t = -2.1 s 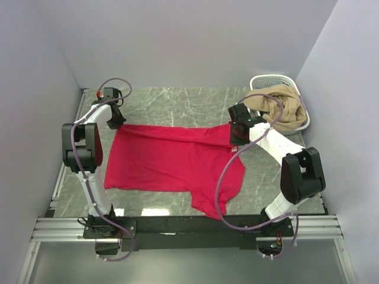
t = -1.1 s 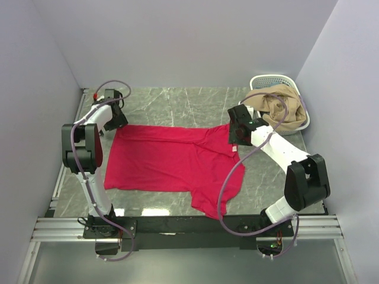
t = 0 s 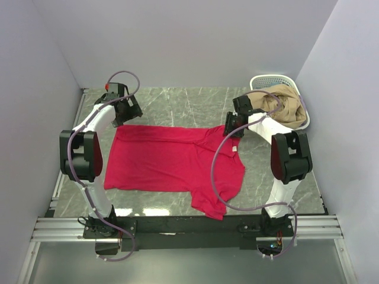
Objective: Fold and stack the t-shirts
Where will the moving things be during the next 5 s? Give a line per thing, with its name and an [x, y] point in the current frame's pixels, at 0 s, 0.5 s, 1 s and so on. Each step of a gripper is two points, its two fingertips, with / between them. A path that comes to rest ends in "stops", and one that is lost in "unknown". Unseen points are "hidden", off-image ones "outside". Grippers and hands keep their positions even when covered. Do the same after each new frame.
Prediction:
robot's left gripper: [124, 124]/[140, 116] [127, 124]/[143, 117] [129, 125]/[145, 118] [131, 125]/[147, 118] [133, 125]/[150, 118] [139, 125]/[155, 119] stops
robot's right gripper: [224, 135]/[230, 137] [222, 141]/[228, 142] [225, 141]/[225, 141] [223, 137]/[223, 137] [226, 147]/[226, 147] [223, 131]/[228, 131] [217, 137]/[223, 137] [208, 148]/[214, 148] [201, 147]/[207, 146] [204, 149]/[209, 147] [207, 148]/[207, 148]

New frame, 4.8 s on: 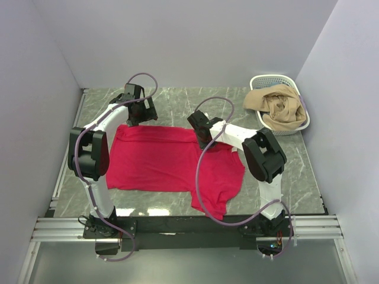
robot's right gripper: [207, 148]/[207, 148] [204, 150]/[204, 150] [195, 160]/[203, 157] [225, 150]/[236, 151] [221, 161]/[229, 163] [219, 159]/[224, 160] [224, 159]/[224, 159] [226, 158]/[226, 158] [218, 170]/[218, 170] [221, 152]/[234, 154] [211, 145]/[221, 147]

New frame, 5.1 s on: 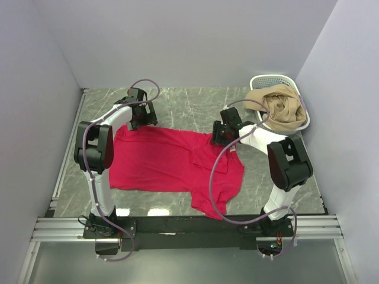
red t-shirt: [179, 164] [179, 163] [178, 159] [178, 158] [178, 157] [178, 157] [178, 158] [178, 159] [179, 159] [178, 152] [178, 150]
robot's left gripper: [138, 130]/[155, 124] [134, 131]/[150, 125] [131, 127]/[147, 120] [131, 126]/[146, 119] [130, 126]/[146, 119] [130, 127]/[145, 120] [130, 128]/[145, 120] [130, 130]/[145, 122] [130, 125]/[146, 118] [130, 119]/[145, 111] [131, 112]/[146, 104]
robot's right gripper: [211, 143]/[220, 145] [219, 140]/[228, 143] [220, 134]/[228, 138] [217, 115]/[225, 119] [220, 110]/[230, 113] [207, 131]/[215, 134] [211, 141]/[217, 144] [216, 144]/[223, 147] [218, 132]/[224, 136] [219, 121]/[226, 125] [223, 110]/[232, 113]

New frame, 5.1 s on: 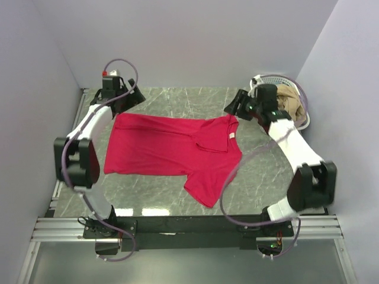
robot's left gripper: [129, 108]/[144, 99] [116, 154]/[132, 142] [114, 163]/[128, 149] [110, 169]/[124, 155] [105, 172]/[118, 157] [104, 173]/[118, 158] [104, 176]/[117, 161] [103, 175]/[116, 159] [109, 175]/[119, 163] [113, 169]/[115, 167] [112, 170]/[112, 170]
robot's right gripper: [225, 110]/[233, 113] [230, 160]/[238, 164] [224, 179]/[231, 183] [218, 193]/[226, 196] [211, 200]/[219, 202] [204, 202]/[211, 204] [209, 201]/[209, 201] [209, 185]/[209, 185] [211, 184]/[211, 184] [214, 182]/[214, 182] [221, 173]/[221, 173]

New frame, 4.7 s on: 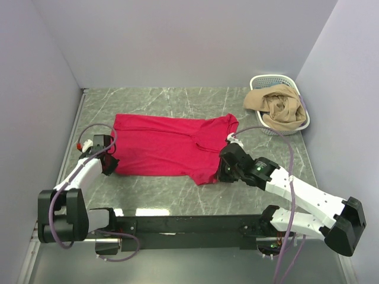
red t-shirt: [176, 147] [176, 146] [176, 143] [176, 141] [177, 139] stops
robot's left gripper: [113, 169]/[113, 169] [112, 170]/[112, 170] [111, 161]/[111, 161] [113, 153]/[113, 153] [115, 140]/[116, 139] [112, 142]/[123, 134] [113, 132]/[126, 122] [138, 136]/[153, 127] stops
robot's right gripper: [215, 176]/[215, 176] [230, 169]/[230, 169] [235, 164]/[235, 164] [235, 155]/[235, 155] [237, 147]/[237, 147] [236, 142]/[237, 142] [227, 126]/[232, 127] [205, 146]/[210, 148] [202, 146]/[208, 148] [202, 148]/[208, 150] [205, 149]/[205, 149]

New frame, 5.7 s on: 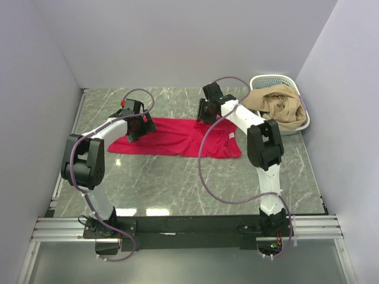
red t-shirt: [176, 137] [176, 137] [176, 137] [176, 137] [176, 137] [176, 138] [180, 140] [182, 141] stops
robot's left gripper: [139, 139]/[155, 131] [138, 139]/[154, 131] [138, 137]/[154, 129] [138, 137]/[154, 129] [138, 137]/[154, 129] [137, 139]/[153, 131] [133, 140]/[150, 133] [130, 141]/[147, 135] [135, 140]/[152, 133] stops
robot's right gripper: [197, 122]/[204, 123] [220, 128]/[234, 130] [226, 151]/[239, 152] [221, 147]/[234, 148] [222, 151]/[225, 151] [228, 155]/[228, 155] [242, 162]/[242, 162] [243, 154]/[248, 155] [218, 140]/[222, 141] [208, 145]/[211, 145] [207, 139]/[210, 139]

